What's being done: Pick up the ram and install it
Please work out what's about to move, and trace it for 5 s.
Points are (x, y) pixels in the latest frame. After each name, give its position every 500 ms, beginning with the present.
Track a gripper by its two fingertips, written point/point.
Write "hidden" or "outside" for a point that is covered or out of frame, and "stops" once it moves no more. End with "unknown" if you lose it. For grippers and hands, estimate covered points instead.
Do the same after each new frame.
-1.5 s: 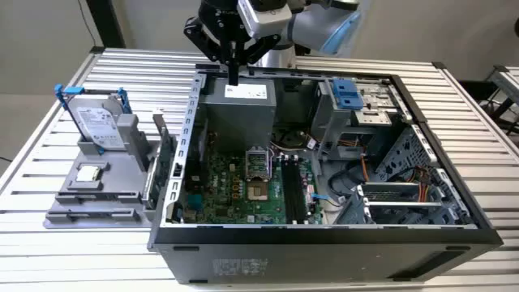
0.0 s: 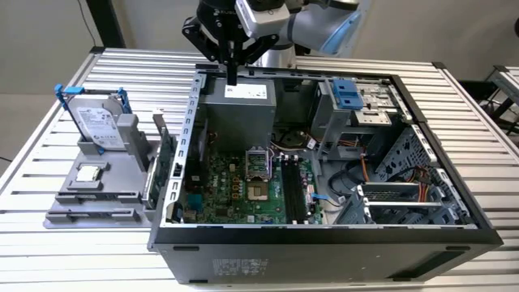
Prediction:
gripper: (233, 83)/(233, 83) (229, 83)/(229, 83) (220, 83)/(220, 83) (211, 82)/(211, 82) (208, 82)/(208, 82) (206, 82)/(206, 82) (202, 82)/(202, 82) (197, 82)/(197, 82) (193, 82)/(193, 82) (188, 82)/(188, 82) (183, 82)/(183, 82)

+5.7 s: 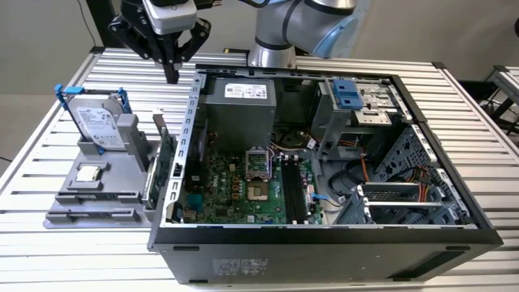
gripper: (175, 82)/(175, 82) (169, 82)/(169, 82) (162, 81)/(162, 81) (156, 81)/(156, 81) (149, 81)/(149, 81) (142, 81)/(142, 81) (135, 81)/(135, 81) (127, 81)/(127, 81) (119, 81)/(119, 81) (111, 80)/(111, 80) (103, 80)/(103, 80)

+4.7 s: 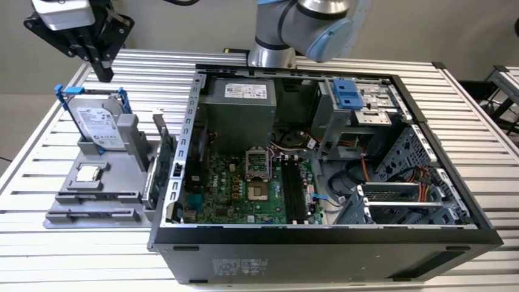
gripper: (108, 80)/(108, 80) (100, 80)/(100, 80) (92, 80)/(92, 80) (85, 80)/(85, 80) (79, 80)/(79, 80) (73, 80)/(73, 80) (71, 80)/(71, 80) (70, 81)/(70, 81) (66, 85)/(66, 85) (63, 88)/(63, 88) (60, 92)/(60, 92)

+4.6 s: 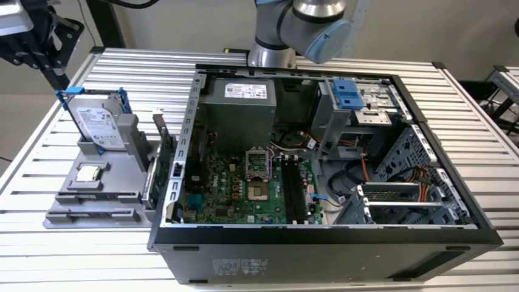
gripper: (62, 89)/(62, 89) (60, 92)/(60, 92) (57, 97)/(57, 97) (53, 102)/(53, 102) (49, 109)/(49, 109) (44, 116)/(44, 116) (38, 126)/(38, 126) (32, 135)/(32, 135) (27, 143)/(27, 143) stops

